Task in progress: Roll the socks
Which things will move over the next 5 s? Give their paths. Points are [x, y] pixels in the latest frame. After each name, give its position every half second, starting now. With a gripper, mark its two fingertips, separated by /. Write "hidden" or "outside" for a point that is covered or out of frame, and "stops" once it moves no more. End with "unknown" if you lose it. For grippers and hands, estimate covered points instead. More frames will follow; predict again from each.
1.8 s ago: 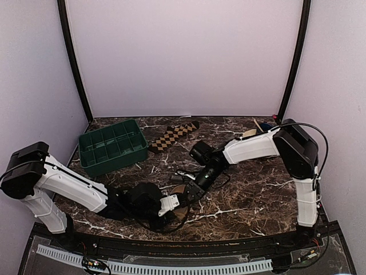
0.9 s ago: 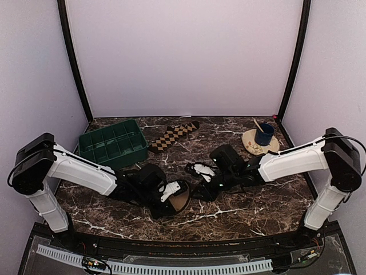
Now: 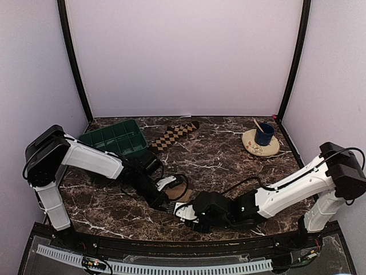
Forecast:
plain brown sock: [178, 196] [177, 196] [176, 196] [176, 195] [175, 195] [174, 195] [173, 195] [171, 194] [170, 193] hidden [168, 197]
robot's left gripper: [171, 210]/[172, 211] [172, 211]/[172, 211] [171, 211]/[171, 212] [171, 212]/[171, 212] [170, 212]/[170, 212] [170, 211]/[171, 211] [170, 211]/[170, 211] [168, 210]/[169, 210] [164, 205]/[168, 207] [161, 194]/[165, 195] [158, 190]/[163, 191]
robot's right gripper: [182, 219]/[185, 208] [178, 224]/[178, 212] [176, 218]/[176, 207] [175, 216]/[175, 207] [175, 215]/[174, 208] [175, 214]/[175, 206] [175, 213]/[174, 208] [174, 212]/[174, 210] [172, 210]/[172, 209] stops

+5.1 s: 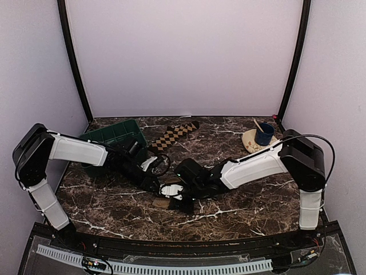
plain brown sock: [168, 197] [170, 200] [175, 202] [178, 203] [179, 203] [180, 201] [181, 201] [182, 201] [183, 201] [184, 201] [186, 201]
robot's left gripper: [157, 190]/[162, 191] [155, 186]/[160, 187] [151, 184]/[156, 186] [160, 195]/[164, 199] [167, 201]/[170, 207] [173, 212]/[175, 219] [174, 210]/[175, 216] [175, 211]/[176, 217] [176, 208]/[177, 215] [177, 209]/[178, 217] [180, 213]/[180, 214]
robot's right gripper: [171, 210]/[171, 209] [174, 212]/[174, 211] [181, 215]/[181, 215] [184, 215]/[184, 215] [185, 215]/[185, 214] stops

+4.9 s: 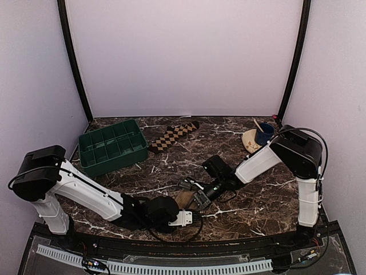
plain brown sock: [185, 202] [193, 199] [196, 201] [198, 202] [198, 202] [198, 200] [198, 199] [198, 199] hidden hidden hidden
robot's left gripper: [179, 213]/[179, 214] [184, 214]/[184, 215] [187, 217]/[187, 218] [190, 218]/[190, 219] [192, 217]/[192, 218] [192, 216]/[192, 216] [192, 215]/[193, 215] stops
robot's right gripper: [187, 214]/[187, 214] [193, 215]/[195, 214] [202, 214]/[205, 213] [210, 209]/[213, 209] [220, 205]/[225, 204] [215, 213]/[221, 207] [200, 224]/[206, 211] [200, 223]/[204, 207] [199, 220]/[200, 206] [197, 218]/[198, 208] [198, 215]/[199, 211]

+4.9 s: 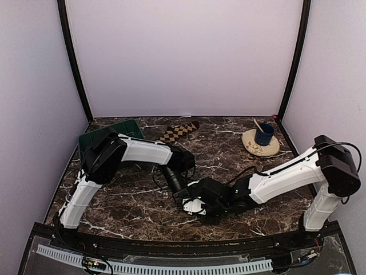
plain brown sock: hidden hidden [193, 204] [193, 204] hidden hidden hidden [202, 203] [203, 205] [203, 207] [204, 208]
robot's left gripper: [192, 214]/[192, 214] [190, 211]/[190, 212] [186, 206]/[186, 206] [186, 205]/[187, 205] [187, 206]/[187, 206] [187, 206]/[187, 207] [187, 207]/[187, 208] [187, 209]/[187, 209] [185, 205]/[187, 206] [186, 199]/[187, 200] [191, 200]/[192, 205]
robot's right gripper: [198, 215]/[198, 211] [197, 214]/[198, 212] [195, 216]/[197, 212] [194, 218]/[197, 211] [195, 217]/[199, 210] [197, 216]/[199, 212] [197, 216]/[199, 213] [196, 219]/[197, 218] [201, 219]/[201, 218] [206, 220]/[206, 220] [206, 219]/[206, 219]

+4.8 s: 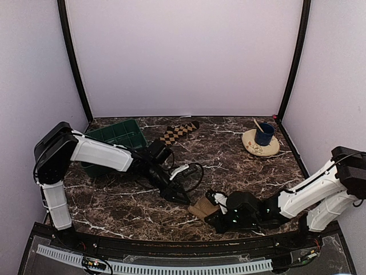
plain brown sock: [204, 208] [205, 208] [205, 209] [208, 208] [209, 208] [209, 209] [209, 209] [210, 210] [211, 212] [208, 215] [206, 217]
robot's left gripper: [188, 200]/[189, 204] [190, 199]/[192, 206] [193, 204]/[193, 214] [197, 206]/[195, 216] [198, 206]/[196, 215] [196, 210]/[194, 219] [197, 212]/[195, 220] [199, 217]/[198, 218] [199, 219]/[198, 221] [199, 223]/[199, 224] [175, 213]/[175, 215]
robot's right gripper: [206, 219]/[206, 219] [206, 219]/[207, 219] [206, 220]/[206, 220] [207, 221]/[207, 221] [206, 222]/[206, 222] [206, 222]/[206, 222] [206, 223]/[206, 223] [207, 224]/[208, 224] [213, 219]/[218, 217] [221, 211]/[228, 209] [225, 210]/[232, 206]

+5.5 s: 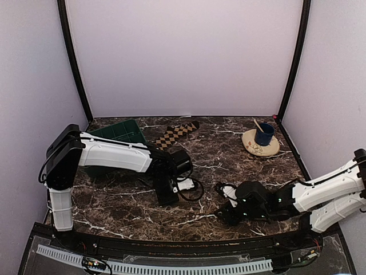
robot's left gripper: [170, 203]/[171, 204] [177, 213]/[178, 214] [180, 216]/[180, 216] [180, 216]/[180, 216] [180, 216]/[180, 216] [180, 216]/[180, 216] [180, 215]/[181, 216] [180, 206]/[182, 207] [178, 191]/[181, 194] [174, 188]/[176, 192] [180, 196]/[182, 202]
robot's right gripper: [215, 213]/[222, 207] [201, 213]/[208, 203] [194, 221]/[198, 208] [194, 222]/[196, 207] [192, 218]/[193, 206] [193, 214]/[193, 210] [193, 214]/[193, 213] [193, 214]/[193, 213] [194, 213]/[194, 212] stops

